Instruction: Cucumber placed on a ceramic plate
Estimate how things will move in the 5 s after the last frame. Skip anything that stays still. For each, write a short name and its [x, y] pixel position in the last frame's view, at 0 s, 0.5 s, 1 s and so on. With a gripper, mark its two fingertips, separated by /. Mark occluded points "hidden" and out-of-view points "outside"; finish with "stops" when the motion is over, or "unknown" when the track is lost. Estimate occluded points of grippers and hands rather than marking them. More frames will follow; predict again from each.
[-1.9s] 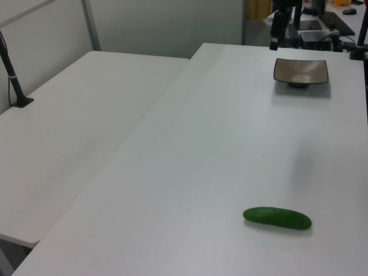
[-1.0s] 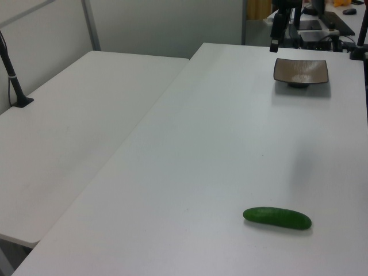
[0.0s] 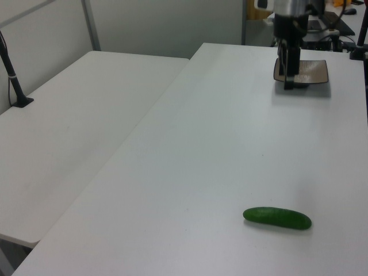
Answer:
green cucumber: [277, 218] [277, 218] [277, 218] [277, 218] [277, 218] [277, 217] [277, 215] [278, 201] [286, 148] [287, 97] [289, 57]
robot gripper: [289, 88]/[282, 74] [296, 131]/[287, 113] [294, 165]/[286, 145] [284, 204]/[282, 181] [283, 221]/[281, 200] [283, 224]/[281, 209] [282, 226]/[281, 214] [283, 212]/[282, 200] [291, 158]/[290, 148] [292, 106]/[291, 97] [293, 65]/[293, 57]

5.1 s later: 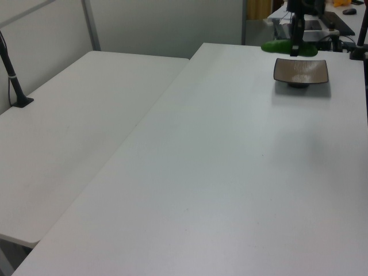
green cucumber: [289, 48] [295, 42] [297, 50] [298, 60] [298, 68] stops
robot gripper: [294, 55]/[293, 48] [299, 48]/[298, 42] [300, 56]/[299, 51] [301, 66]/[300, 60] [302, 71]/[301, 63] [301, 71]/[301, 60] [296, 60]/[296, 50] [298, 40]/[297, 32] [294, 26]/[293, 18] [282, 32]/[282, 21] [276, 40]/[276, 29]

